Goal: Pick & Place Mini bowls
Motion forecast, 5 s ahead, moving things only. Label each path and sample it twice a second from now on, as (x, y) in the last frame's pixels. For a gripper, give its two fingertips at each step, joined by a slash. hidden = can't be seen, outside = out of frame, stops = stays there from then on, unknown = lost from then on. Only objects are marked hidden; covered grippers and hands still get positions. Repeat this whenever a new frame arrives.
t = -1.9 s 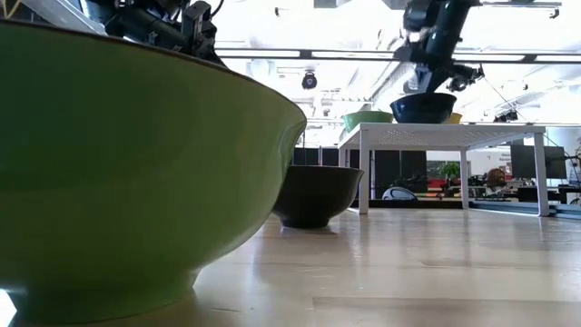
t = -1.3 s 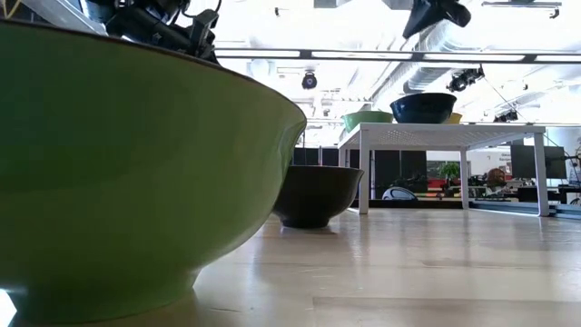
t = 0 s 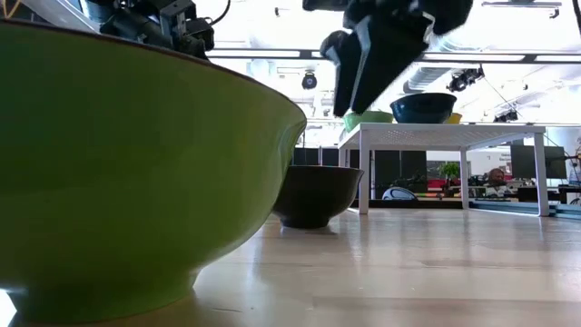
dark blue bowl: (311, 196) (307, 194) (303, 192) (338, 109) (384, 40) (396, 56) (408, 73) (420, 89) stops
robot's left gripper: (226, 71)/(226, 71) (213, 76)/(213, 76) (202, 80)/(202, 80) (216, 68)/(216, 68) (222, 72)/(222, 72) (223, 75)/(223, 75) stops
robot's right gripper: (355, 116)/(338, 118) (328, 182)/(313, 178) (300, 202)/(298, 201) (327, 37)/(327, 38) (378, 45)/(379, 46) (421, 77)/(421, 77) (416, 96)/(416, 95) (417, 98)/(417, 98) (418, 98)/(418, 98) (419, 98)/(418, 99) (423, 89)/(422, 92)

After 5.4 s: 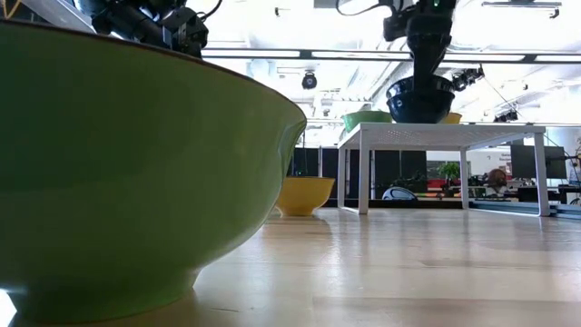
dark blue bowl: (420, 93) (420, 94) (420, 96) (420, 96) (421, 96) (424, 102) stops
robot's left gripper: (222, 77)/(222, 77) (222, 76)/(222, 76) (222, 76)/(222, 76) (222, 77)/(222, 77) (220, 78)/(220, 78) (220, 78)/(220, 78) (220, 78)/(220, 78) (229, 62)/(229, 61) (228, 60)/(228, 60) (226, 71)/(226, 71) (223, 75)/(223, 75)
robot's right gripper: (418, 91)/(419, 94) (412, 81)/(417, 87) (410, 78)/(413, 82) (405, 79)/(405, 80) (393, 98)/(393, 98) (404, 104)/(404, 104) (387, 61)/(387, 61) (351, 19)/(351, 19) (397, 10)/(397, 10) (554, 33)/(538, 70) outside

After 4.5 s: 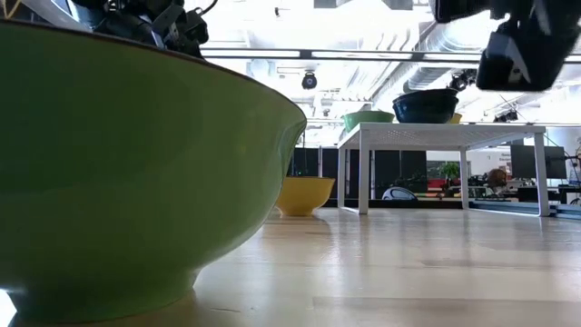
yellow bowl: hidden hidden (558, 167) (429, 178) (415, 197) (443, 198) (455, 198) (455, 198) (451, 185) (432, 119) (377, 31)
robot's left gripper: (226, 71)/(226, 71) (223, 75)/(223, 75) (220, 78)/(220, 78) (219, 79)/(219, 79) (216, 83)/(216, 83) (216, 83)/(216, 83) (216, 81)/(215, 81) (215, 82)/(215, 82) stops
robot's right gripper: (562, 32)/(543, 75) outside outside (466, 164)/(467, 165) (464, 195)/(466, 195) (487, 177)/(507, 180) (456, 100)/(462, 116) (456, 169)/(448, 168) (461, 211)/(459, 208) (434, 113)/(434, 113) outside

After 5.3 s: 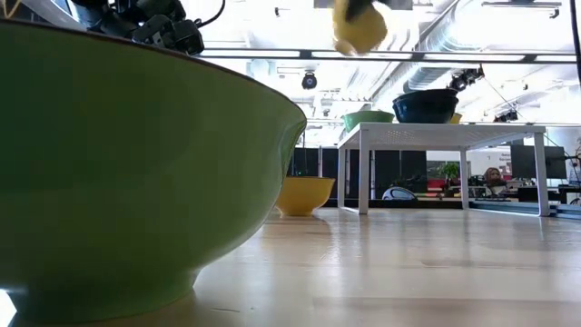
yellow bowl: (359, 25) (402, 64) (411, 72) (418, 79) (432, 97) (442, 111) stops
robot's left gripper: (211, 85)/(211, 85) (215, 80)/(214, 80) (224, 51)/(224, 51) (221, 45)/(221, 45) (220, 48)/(220, 47) (220, 47)/(220, 47) (218, 52)/(218, 52) (219, 51)/(219, 51) (219, 50)/(219, 50) (216, 54)/(216, 54) (216, 53)/(216, 53)
robot's right gripper: (350, 23)/(350, 24) (394, 65)/(395, 65) (407, 74)/(407, 74) (420, 73)/(420, 73) (435, 91)/(435, 91) (438, 119)/(438, 119) (434, 118)/(435, 118) (433, 104)/(436, 104) (425, 92)/(426, 93) (427, 123)/(427, 123) (433, 132)/(433, 132)

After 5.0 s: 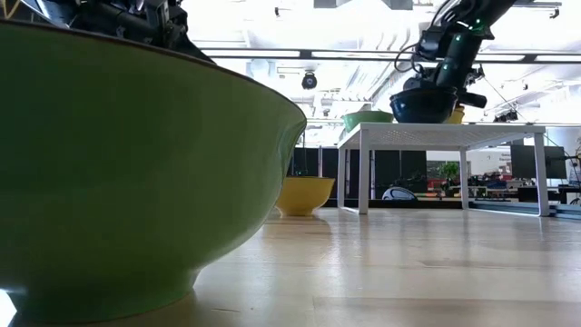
green bowl: (127, 169) (127, 169) (127, 169) (127, 169) (127, 169) (127, 169) (127, 169) (127, 169) (127, 169) (127, 169) (155, 142)
robot's left gripper: (216, 53)/(216, 53) (216, 54)/(216, 54) (215, 55)/(215, 55) (204, 67)/(204, 67) (165, 49)/(165, 49) (48, 74)/(41, 67) (116, 45)/(106, 14) (179, 64)/(183, 39) (195, 106)/(212, 57) (160, 151)/(153, 120) (137, 160)/(133, 153)
robot's right gripper: (433, 132)/(433, 132) (433, 129)/(433, 129) (417, 78)/(417, 78) (389, 38)/(389, 38) (393, 10)/(393, 10) (391, 10)/(391, 10) (391, 5)/(391, 5) (393, 1)/(393, 1) outside stops

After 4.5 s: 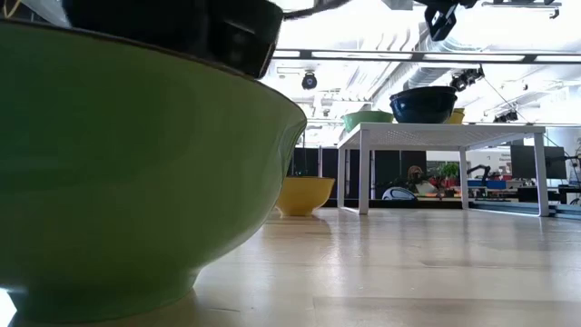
green bowl: (127, 169) (155, 142) (221, 120) (307, 128) (339, 170) (361, 195) (366, 197) stops
robot's left gripper: (160, 151)/(153, 120) (137, 160)/(133, 153) (220, 109)/(220, 108) (306, 137)/(307, 136) (320, 173)/(321, 172) (316, 181)/(325, 175) (318, 142)/(332, 131) (302, 74)/(303, 72) (246, 71)/(246, 71) (194, 36)/(194, 36) (163, 68)/(163, 68)
robot's right gripper: outside outside outside outside outside (404, 4)/(404, 4) (404, 4)/(404, 4) (402, 7)/(402, 7) (379, 11)/(379, 11) (388, 29)/(388, 29) (404, 83)/(401, 93)

